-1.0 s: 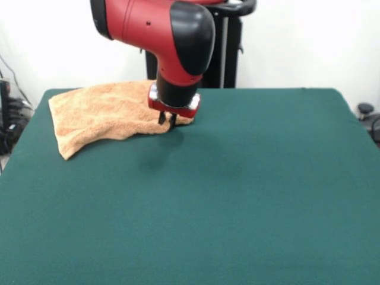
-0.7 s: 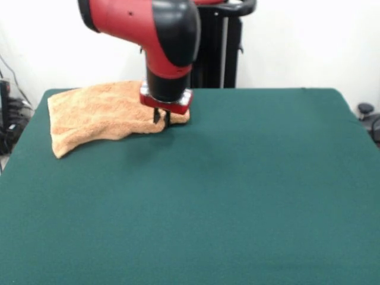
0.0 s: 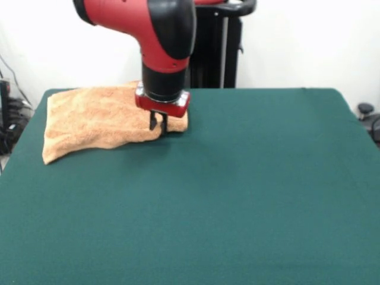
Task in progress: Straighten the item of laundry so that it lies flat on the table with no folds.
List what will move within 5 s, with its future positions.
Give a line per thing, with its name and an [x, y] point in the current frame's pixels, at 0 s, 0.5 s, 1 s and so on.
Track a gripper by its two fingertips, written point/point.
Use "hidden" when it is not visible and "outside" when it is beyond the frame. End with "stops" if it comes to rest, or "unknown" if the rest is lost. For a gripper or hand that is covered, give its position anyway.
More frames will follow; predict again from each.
orange towel: [110, 116] [122, 124] [132, 132] [139, 138] [146, 147] [149, 150] [151, 152] [152, 153] [153, 154] stops
gripper: [160, 134]/[159, 133] [177, 146]/[175, 145] [192, 163]/[190, 163] [194, 168]/[192, 167] [204, 180]/[202, 180] [207, 185]/[205, 184] [208, 186]/[206, 185] [209, 187]/[207, 186] [209, 189]/[207, 189] stops

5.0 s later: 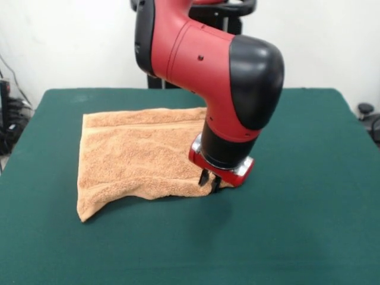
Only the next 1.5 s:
orange towel: [154, 155] [155, 156] [163, 159] [174, 164]
gripper: [210, 192]/[208, 191] [211, 192]/[209, 191] [216, 192]/[214, 191] [246, 189]/[244, 188]

